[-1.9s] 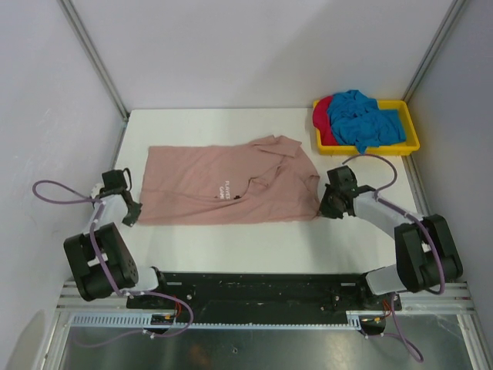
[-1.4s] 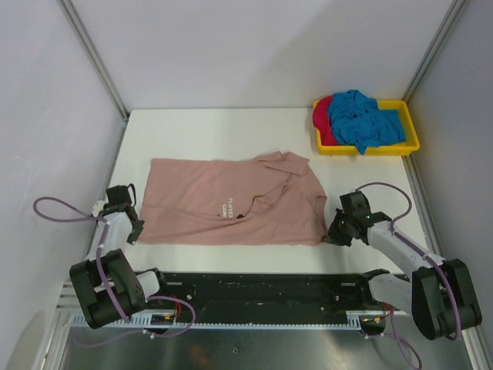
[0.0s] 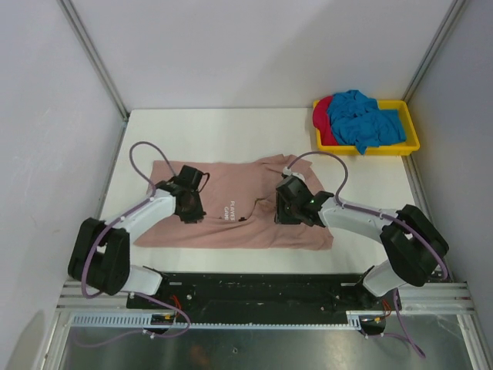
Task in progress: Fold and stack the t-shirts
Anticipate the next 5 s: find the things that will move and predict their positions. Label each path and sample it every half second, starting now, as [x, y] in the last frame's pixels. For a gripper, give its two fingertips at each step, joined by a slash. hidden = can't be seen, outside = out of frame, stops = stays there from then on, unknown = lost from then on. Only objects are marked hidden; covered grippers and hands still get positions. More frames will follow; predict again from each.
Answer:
robot's left gripper: [197, 221]/[200, 220] [212, 220]/[214, 219] [212, 215]/[215, 214] [209, 206]/[212, 205] [206, 204]/[209, 203] [203, 202]/[206, 201] [197, 199]/[202, 197] [176, 160]/[182, 156] [155, 161]/[161, 158] [156, 164]/[161, 160] [157, 162]/[158, 161]
robot's right gripper: [276, 219]/[283, 219] [278, 219]/[285, 219] [277, 216]/[283, 216] [274, 207]/[279, 207] [273, 200]/[273, 200] [263, 192]/[263, 192] [256, 183]/[264, 181] [279, 150]/[288, 151] [287, 152]/[295, 153] [290, 152]/[298, 154] [292, 150]/[300, 152]

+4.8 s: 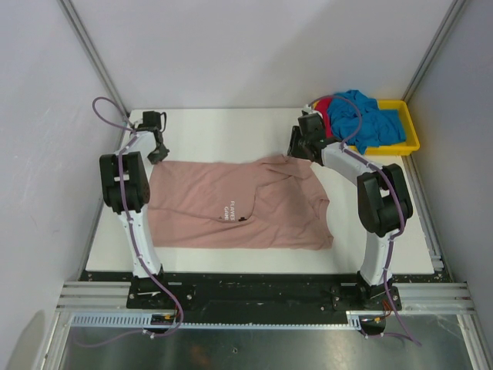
pink t-shirt: [234, 204] [234, 204] [234, 204] [234, 204] [235, 201] [236, 199] [236, 198] [235, 206] [234, 213] stops
robot's left gripper: [156, 163]/[159, 161] [158, 162]/[158, 162] [158, 162]/[158, 162] [158, 162]/[158, 162] [158, 162]/[158, 162] [158, 160]/[158, 160] [155, 156]/[155, 156] [153, 172]/[153, 172] [150, 185]/[150, 185] [146, 181]/[146, 181] [146, 192]/[146, 192]
robot's right gripper: [290, 152]/[298, 153] [297, 152]/[305, 153] [303, 160]/[312, 161] [302, 161]/[310, 162] [303, 155]/[303, 155] [304, 133]/[304, 133] [307, 133]/[307, 133] [306, 160]/[306, 160] [313, 194]/[313, 194] [313, 196]/[313, 196] [313, 207]/[313, 207]

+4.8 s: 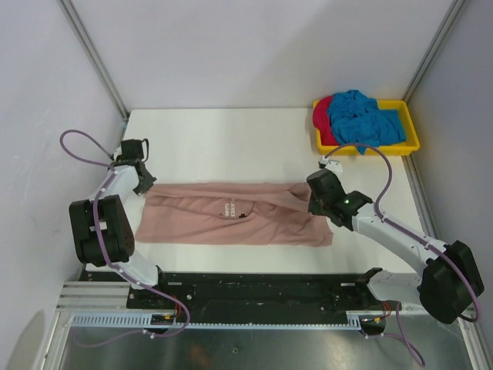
robot's left gripper: [145, 190]/[145, 190] [144, 191]/[144, 191] [145, 197]/[145, 197] [140, 200]/[148, 192] [165, 193]/[170, 190] [157, 206]/[161, 203] [157, 207]/[160, 204] [159, 205]/[162, 202] [169, 198]/[173, 195] [208, 202]/[216, 200] [257, 204]/[265, 205]
robot's right gripper: [314, 205]/[314, 205] [313, 206]/[313, 206] [313, 217]/[313, 217] [305, 218]/[313, 219] [292, 205]/[300, 205] [284, 202]/[293, 202] [281, 203]/[289, 203] [279, 210]/[279, 210] [269, 222]/[269, 222] [273, 222]/[279, 221] [306, 218]/[309, 219]

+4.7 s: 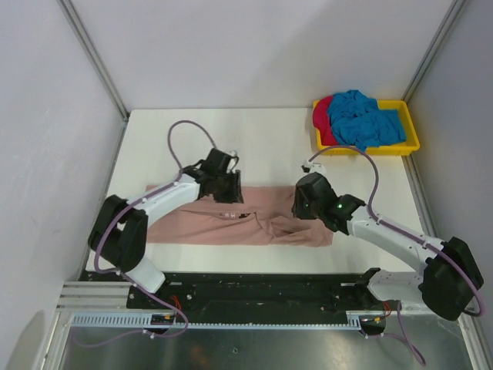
pink t-shirt: [234, 215] [234, 215] [234, 215] [234, 215] [234, 215] [234, 215] [234, 215] [233, 215] [232, 215] [227, 209] [223, 194]
robot's left gripper: [234, 202]/[242, 202] [270, 206]/[278, 207] [274, 219]/[278, 220] [265, 228]/[268, 229] [261, 233]/[267, 236] [259, 226]/[269, 229] [245, 219]/[255, 220] [235, 209]/[244, 209] [225, 206]/[234, 205] [215, 210]/[225, 208] [215, 213]/[224, 211]
robot's right gripper: [293, 210]/[298, 210] [310, 225]/[312, 225] [312, 232]/[314, 232] [310, 234]/[312, 235] [311, 227]/[312, 227] [304, 237]/[306, 237] [310, 238]/[319, 241] [309, 242]/[323, 250] [309, 235]/[320, 242] [304, 212]/[311, 216] [286, 155]/[293, 157]

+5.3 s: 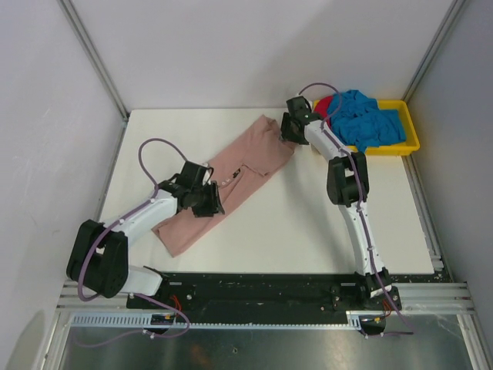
pink t-shirt: [224, 186] [226, 186] [229, 185] [232, 185] [236, 184] [239, 184] [243, 185] [246, 185] [255, 187] stops
robot's left gripper: [214, 214]/[223, 212] [201, 218]/[208, 216] [194, 223]/[199, 221] [203, 227]/[207, 227] [231, 226]/[235, 226] [257, 227]/[263, 227] [236, 221]/[242, 220] [232, 240]/[234, 241] [252, 247]/[254, 247] [252, 230]/[260, 231] [226, 232]/[233, 232]
robot's right gripper: [285, 140]/[300, 143] [292, 137]/[306, 140] [283, 149]/[286, 150] [288, 156]/[289, 156] [295, 142]/[296, 142] [296, 136]/[300, 137] [290, 129]/[295, 130] [286, 151]/[289, 151] [291, 145]/[294, 145] [291, 137]/[298, 139] [265, 160]/[272, 161]

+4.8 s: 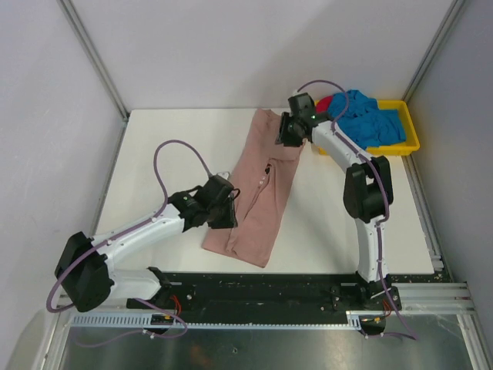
robot's left gripper: [231, 225]/[237, 224] [226, 237]/[232, 237] [209, 231]/[215, 229] [199, 238]/[210, 235] [200, 239]/[209, 236] [204, 237]/[206, 237] [206, 238]/[206, 238] [201, 243]/[211, 239] [215, 231]/[215, 231] [233, 240]/[233, 240] [237, 241]/[237, 241]
robot's right gripper: [277, 143]/[284, 145] [261, 166]/[267, 167] [261, 170]/[267, 171] [247, 152]/[253, 152] [250, 153]/[255, 153] [249, 153]/[254, 153] [246, 154]/[253, 154] [244, 154]/[253, 154] [244, 150]/[255, 150] [264, 160]/[274, 162] [276, 209]/[287, 211]

